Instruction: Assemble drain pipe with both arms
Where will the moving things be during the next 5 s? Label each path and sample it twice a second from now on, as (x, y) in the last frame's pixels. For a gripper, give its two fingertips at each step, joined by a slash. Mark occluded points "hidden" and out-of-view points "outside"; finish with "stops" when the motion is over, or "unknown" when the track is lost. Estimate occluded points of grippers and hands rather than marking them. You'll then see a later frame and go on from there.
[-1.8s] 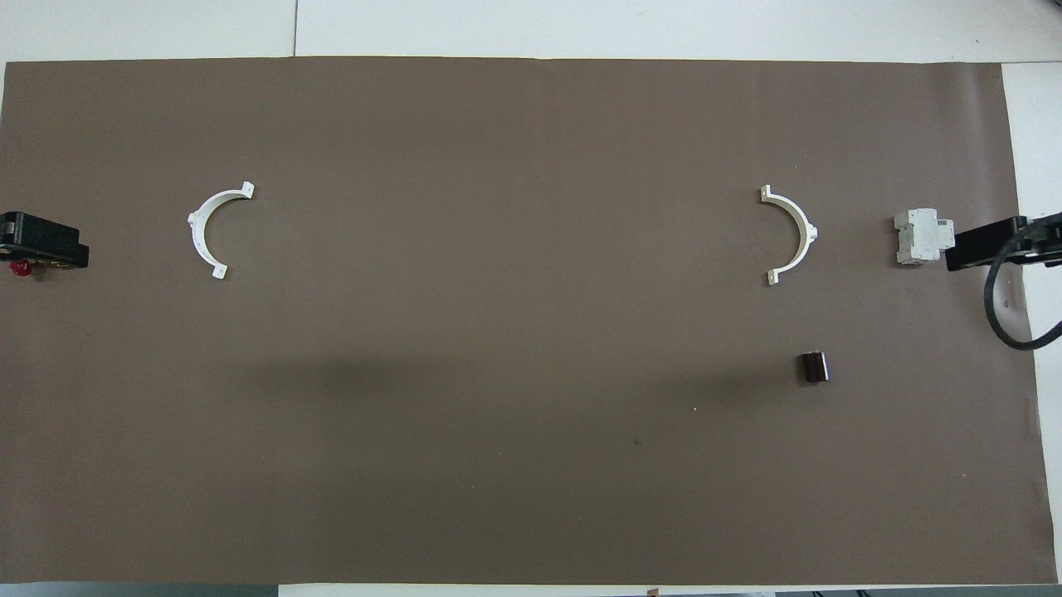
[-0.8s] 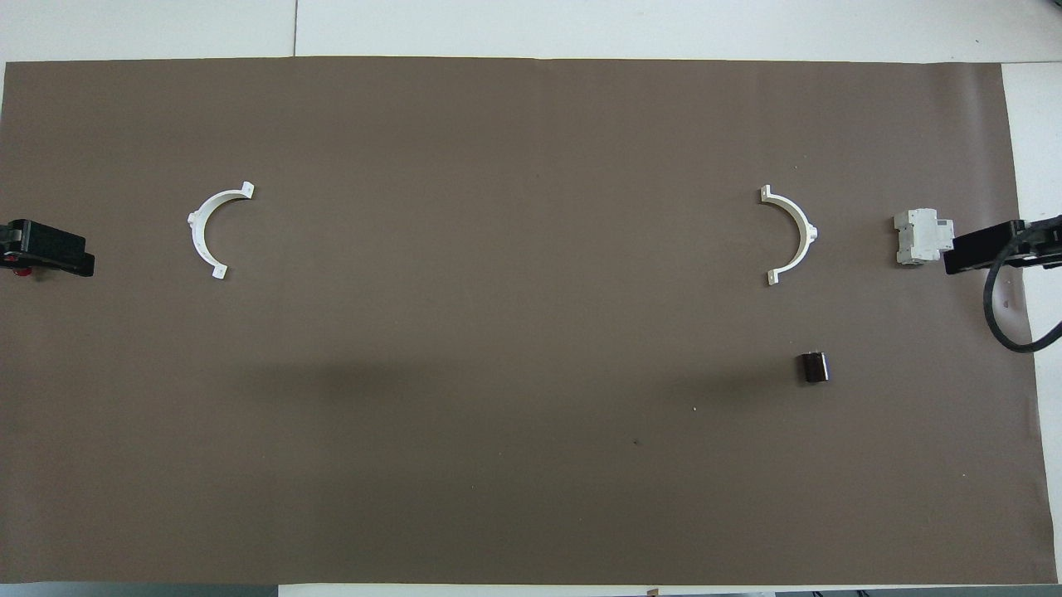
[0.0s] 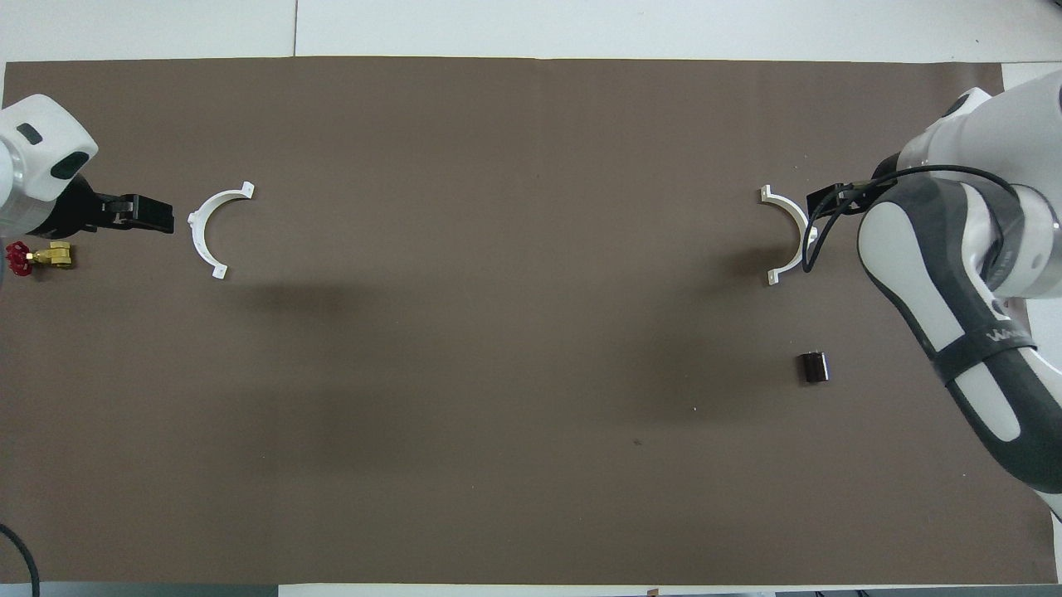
white half-ring pipe clamp: (219, 231) (219, 230) (218, 228) (217, 226) (216, 224) (203, 222) (214, 216) (265, 213) (391, 233) (456, 232) (470, 255)
white half-ring pipe clamp: (790, 234) (788, 234) (737, 227) (686, 220) (633, 215) (565, 245) (530, 264) stops
robot's left gripper: (162, 222)/(89, 221) (198, 211)/(139, 204) (210, 220)/(158, 211) (208, 216)/(162, 208) (194, 213)/(182, 211) (177, 211)/(164, 208) (177, 205)/(163, 203) (265, 208)/(251, 207) (372, 234)/(359, 233) (444, 240)/(431, 241) (454, 258)/(442, 259)
robot's right gripper: (877, 205)/(813, 211) (829, 226)/(784, 230) (822, 226)/(790, 231) (807, 230)/(795, 232) (651, 214)/(638, 215) (560, 249)/(547, 251) (558, 256)/(546, 258) (566, 250)/(530, 256) (695, 204)/(628, 205) (918, 252)/(827, 242) (959, 263)/(869, 258)

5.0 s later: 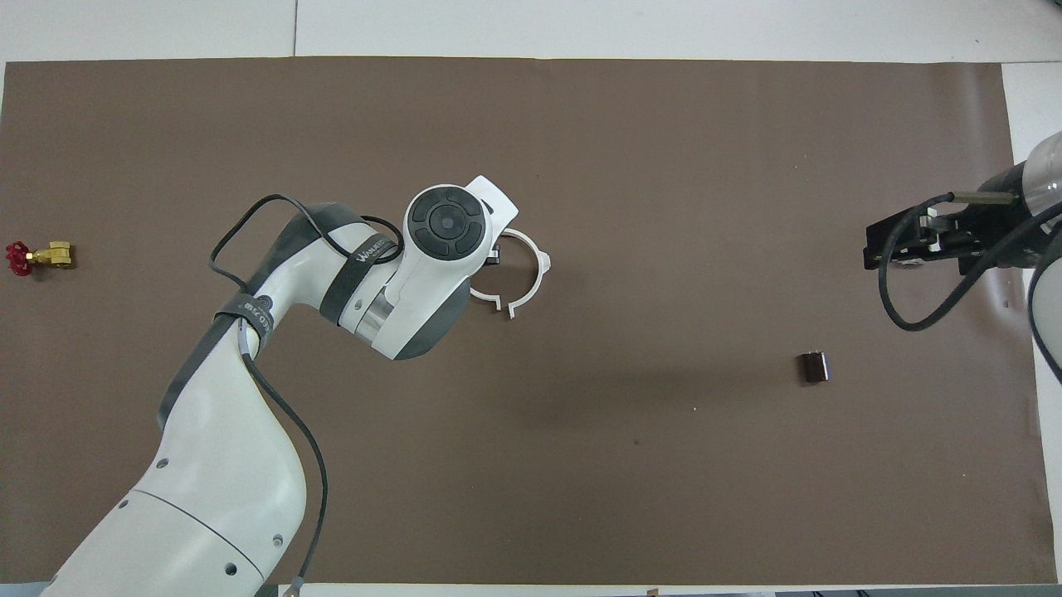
robot's left gripper: (455, 259)/(443, 259) (465, 265)/(452, 265) (466, 266)/(453, 266) (466, 266)/(453, 266) (466, 265)/(454, 265) (467, 261)/(451, 262) (471, 242)/(413, 245) (359, 216)/(294, 228) (261, 207)/(192, 219) (166, 210)/(88, 219) (74, 208)/outside
robot's right gripper: (961, 264)/(871, 259) (967, 267)/(878, 261) (970, 266)/(881, 259) (972, 265)/(883, 258) (987, 262)/(897, 256) (1013, 259)/(923, 257) (1013, 258)/(922, 256) (1011, 257)/(920, 256) (1014, 255)/(923, 254) (1017, 242)/(926, 241) (1020, 240)/(928, 239)

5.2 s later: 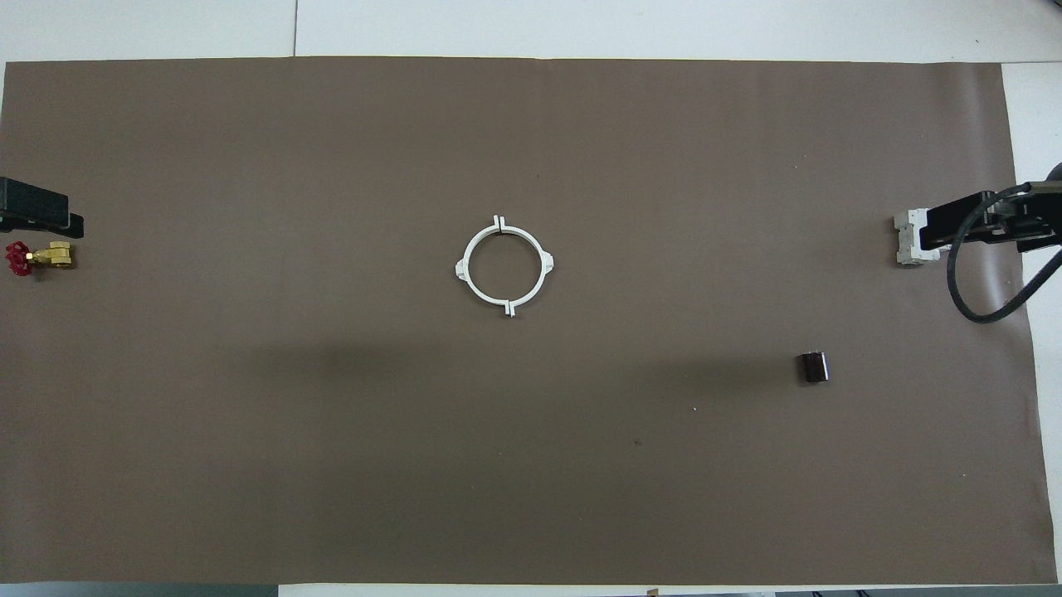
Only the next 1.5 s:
robot's left gripper: (69, 225)/outside (74, 257)/outside (74, 257)/outside unknown

